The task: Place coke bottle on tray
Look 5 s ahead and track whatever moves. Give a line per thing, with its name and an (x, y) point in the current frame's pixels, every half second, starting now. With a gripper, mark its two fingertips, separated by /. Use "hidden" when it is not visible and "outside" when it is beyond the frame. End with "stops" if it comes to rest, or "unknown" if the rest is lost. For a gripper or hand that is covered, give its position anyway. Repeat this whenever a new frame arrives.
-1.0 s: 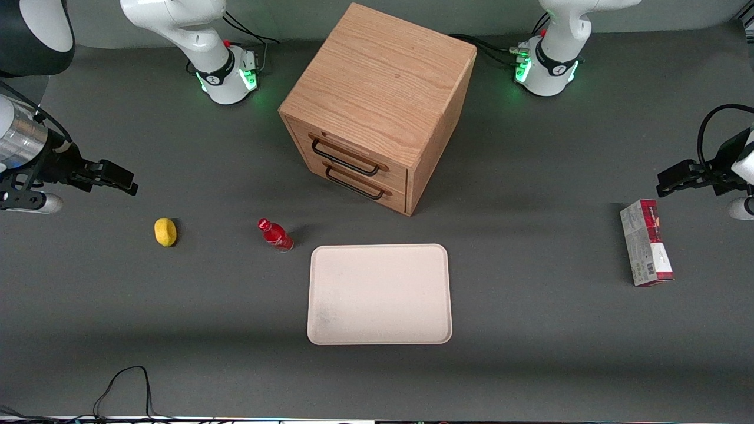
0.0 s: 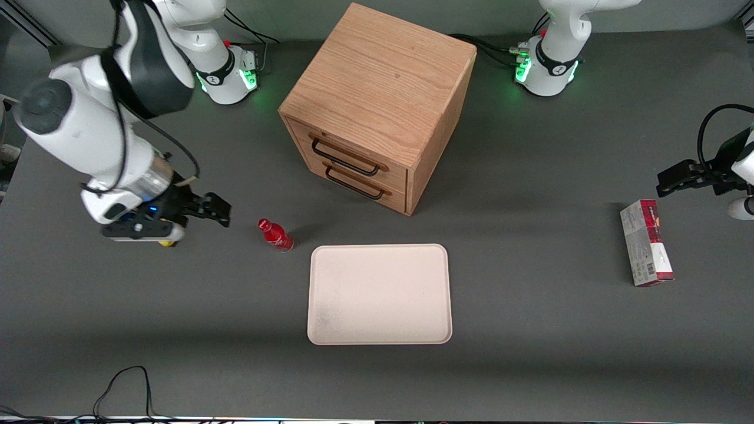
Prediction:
red coke bottle: (276, 236) (276, 236) (276, 236) (276, 236) (275, 236) (260, 238) (235, 250) (296, 288) (317, 309) stops
gripper: (188, 224)/(226, 224) (234, 241)/(270, 242) (250, 236)/(284, 236) (249, 228)/(280, 228) (260, 233)/(271, 233) (240, 232)/(252, 233) (205, 241)/(219, 242) (278, 284)/(291, 286) (301, 305)/(314, 306) (308, 304)/(320, 305) (300, 307)/(333, 310)

